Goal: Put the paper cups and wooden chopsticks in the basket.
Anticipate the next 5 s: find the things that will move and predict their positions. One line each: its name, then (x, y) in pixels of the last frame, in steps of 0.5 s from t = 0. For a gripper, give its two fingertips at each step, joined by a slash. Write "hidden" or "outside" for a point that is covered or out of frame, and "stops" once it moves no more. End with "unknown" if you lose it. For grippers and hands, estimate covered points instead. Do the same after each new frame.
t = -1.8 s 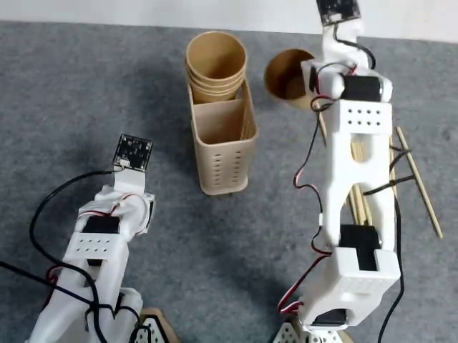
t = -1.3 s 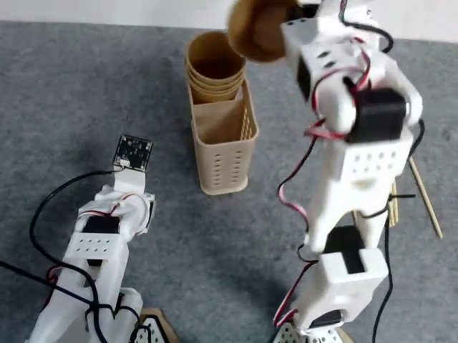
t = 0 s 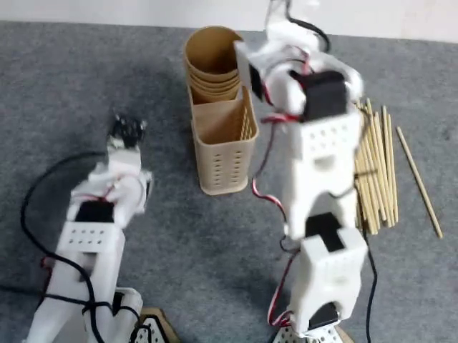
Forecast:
brown paper cup: (214, 61) (215, 61) (213, 66) (214, 68) (215, 69) (215, 71) (217, 82) (230, 81) (244, 80) stops
stack of paper cups: (216, 75) (216, 75) (213, 77) (215, 78) (216, 79) (216, 81) (217, 92) (230, 91) (242, 90) stops
beige plastic basket: (223, 133) (223, 133) (220, 133) (222, 133) (223, 133) (221, 136) (215, 147) (224, 145) (234, 142) stops
left gripper: (129, 179)/(137, 180) (140, 32)/(149, 29) (203, 63)/(212, 64) (183, 45)/(197, 42) (174, 68)/(194, 66) (184, 131)/(206, 133) (185, 141)/(198, 144) (195, 140)/(207, 143) (204, 139)/(216, 142) (189, 132)/(205, 134) (168, 123)/(189, 124)
right gripper: (243, 56)/(270, 49) (323, 143)/(347, 139) (301, 211)/(311, 207) (297, 214)/(306, 211) (295, 217)/(303, 213) (295, 217)/(303, 213) (295, 216)/(303, 213) (294, 216)/(303, 212) (294, 215)/(303, 212) (303, 215)/(311, 212) (313, 216)/(322, 212)

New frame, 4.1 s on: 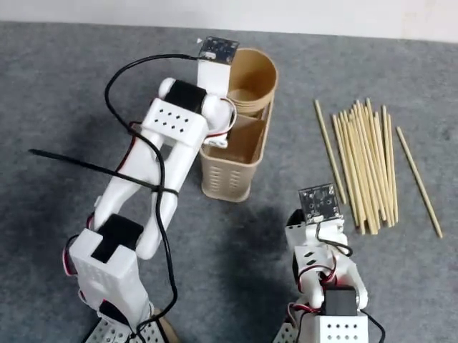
wooden chopstick: (393, 168) (393, 168) (393, 168) (393, 168) (393, 168) (393, 168) (395, 169) (409, 159) (419, 128) (412, 90) (335, 48)
wooden chopstick: (389, 161) (389, 161) (389, 161) (389, 161) (389, 161) (389, 162) (389, 164) (402, 147) (412, 106) (410, 70) (334, 37)
wooden chopstick: (384, 169) (384, 169) (384, 169) (384, 169) (384, 169) (385, 169) (386, 169) (402, 154) (413, 109) (412, 72) (341, 39)
wooden chopstick: (380, 166) (380, 166) (380, 166) (380, 166) (380, 166) (381, 165) (383, 163) (401, 150) (413, 106) (411, 71) (341, 37)
left gripper: (206, 139)/(218, 141) (185, 130)/(202, 132) (164, 121)/(186, 122) (145, 124)/(170, 124) (135, 171)/(151, 172) (127, 209)/(135, 211) stops
right gripper: (294, 215)/(303, 212) (305, 216)/(313, 212) (315, 216)/(324, 213) (330, 212)/(340, 209) (362, 189)/(379, 186) (387, 170)/(409, 168) (385, 168)/(398, 166) (399, 152)/(408, 152) (408, 113)/(416, 112) (405, 85)/(414, 83) (332, 25)/(343, 27)

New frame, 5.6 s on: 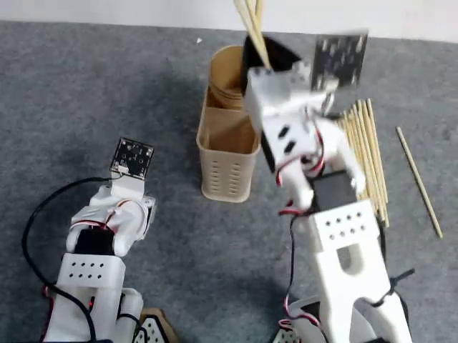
wooden chopstick: (250, 75) (249, 92) (248, 108) (247, 125) stops
wooden chopstick: (255, 64) (255, 86) (255, 107) (255, 129) stops
wooden chopstick: (265, 57) (262, 72) (259, 86) (256, 101) (283, 142) (298, 168) (297, 169) (303, 169) (305, 166) (316, 131) (322, 67)
wooden chopstick: (263, 57) (261, 73) (259, 88) (258, 104) (280, 143) (294, 171) (296, 180) (301, 188) (302, 182) (301, 164) (305, 163)
right gripper: (250, 36)/(262, 37) (253, 62)/(266, 60) (257, 88)/(271, 83) (260, 114)/(276, 106) (280, 153)/(300, 144) (290, 178)/(314, 166) (287, 183)/(313, 167) (292, 186)/(315, 171) (293, 179)/(315, 164) (310, 141)/(319, 137) (313, 85)/(324, 83)

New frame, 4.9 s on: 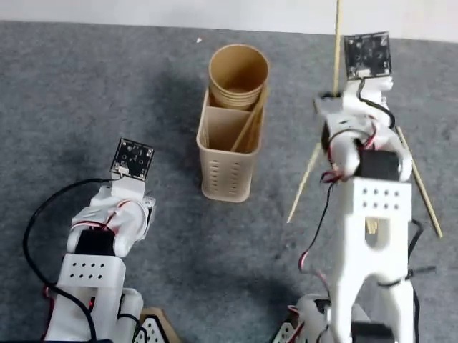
wooden chopstick: (336, 71) (263, 50) (246, 101) (248, 126) stops
wooden chopstick: (311, 163) (281, 166) (279, 166) stops
wooden chopstick: (331, 152) (331, 152) (331, 152) (331, 152) (331, 152) (328, 151) (325, 150) stops
pair of wooden chopsticks: (353, 169) (353, 169) (353, 169) (353, 169) (353, 169) (344, 165) (335, 161) (328, 158) (327, 158) (325, 156) (329, 152)
wooden chopstick: (346, 170) (346, 170) (346, 170) (346, 170) (346, 170) (339, 170) (333, 171) (327, 171) (322, 170) (325, 162) (323, 151)
wooden chopstick: (358, 170) (358, 170) (358, 170) (358, 170) (358, 170) (349, 168) (340, 166) (334, 164) (332, 163) (330, 161) (326, 151)
wooden chopstick: (361, 164) (361, 164) (361, 164) (361, 164) (361, 164) (352, 163) (344, 162) (337, 160) (335, 159) (332, 158) (330, 153)
wooden chopstick: (362, 177) (362, 177) (362, 177) (362, 177) (362, 177) (354, 175) (346, 172) (340, 171) (338, 170) (335, 166) (334, 160)
wooden chopstick: (366, 168) (366, 168) (366, 168) (366, 168) (366, 168) (362, 160) (358, 153) (355, 148) (353, 148) (346, 151) (347, 153)
bunch of wooden chopsticks: (369, 166) (369, 166) (369, 166) (369, 166) (369, 166) (363, 166) (358, 166) (355, 166) (353, 166) stops
right gripper: (328, 95)/(338, 94) (255, 43)/(267, 42) (238, 100)/(266, 93) (356, 146)/(390, 137) (346, 170)/(375, 159) (336, 167)/(361, 157) (326, 163)/(347, 155) (320, 163)/(338, 155) (320, 165)/(339, 158) (321, 161)/(336, 156) (325, 152)/(337, 148)

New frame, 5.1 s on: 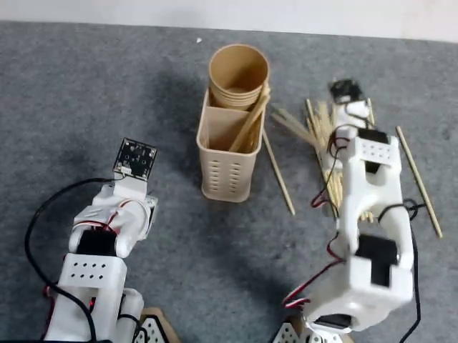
pair of wooden chopsticks: (331, 152) (354, 80) (279, 59) (247, 95) (250, 127) stops
wooden chopstick: (322, 149) (343, 104) (291, 141) (281, 148) (281, 148) (281, 148) (280, 148) (280, 146) stops
wooden chopstick: (325, 149) (347, 132) (305, 170) (296, 178) (296, 178) (296, 178) (297, 175) (298, 162) (299, 148) (288, 129) (260, 101)
wooden chopstick: (329, 152) (345, 136) (312, 157) (306, 161) (306, 161) (306, 161) (305, 161) (303, 160) (302, 159) (288, 148) (258, 123)
wooden chopstick: (333, 159) (349, 146) (317, 174) (311, 179) (311, 179) (311, 179) (310, 179) (308, 174) (305, 170) (296, 166) (279, 160)
right gripper: (326, 150)/(338, 146) (346, 90)/(356, 89) (271, 54)/(284, 54) (242, 82)/(264, 77) (275, 117)/(310, 105) (308, 164)/(338, 159) (291, 180)/(317, 178) (293, 175)/(313, 173) (296, 169)/(309, 167) (286, 158)/(296, 157) (259, 138)/(270, 137)

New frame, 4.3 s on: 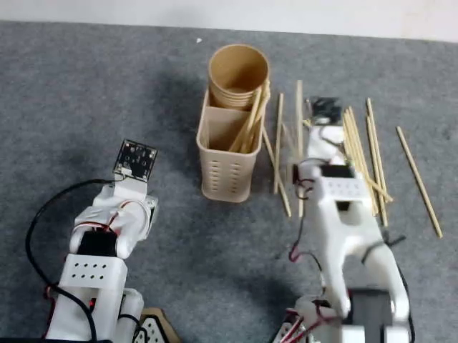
wooden chopstick: (323, 152) (323, 152) (323, 152) (323, 152) (323, 152) (323, 152) (323, 152) (320, 154) (312, 156) stops
wooden chopstick: (300, 140) (271, 112) (243, 85) (220, 91) (212, 125) stops
wooden chopstick: (301, 159) (270, 133) (239, 108) (217, 113) (212, 146) stops
wooden chopstick: (303, 168) (286, 162) (268, 157) (267, 164) (294, 173) (304, 175) (312, 173) (315, 174) (315, 177) (314, 175) (293, 172)
wooden chopstick: (347, 159) (347, 159) (347, 159) (347, 159) (347, 159) (347, 159) (345, 160) (336, 159) (332, 153) (331, 113) (313, 37)
right gripper: (297, 166)/(306, 164) (270, 146)/(280, 145) (243, 127)/(254, 125) (237, 117)/(259, 110) (298, 120)/(324, 116) (318, 136)/(344, 132) (323, 145)/(347, 140) (317, 143)/(333, 138) (320, 134)/(329, 131) (326, 97)/(334, 95) (306, 29)/(318, 29)

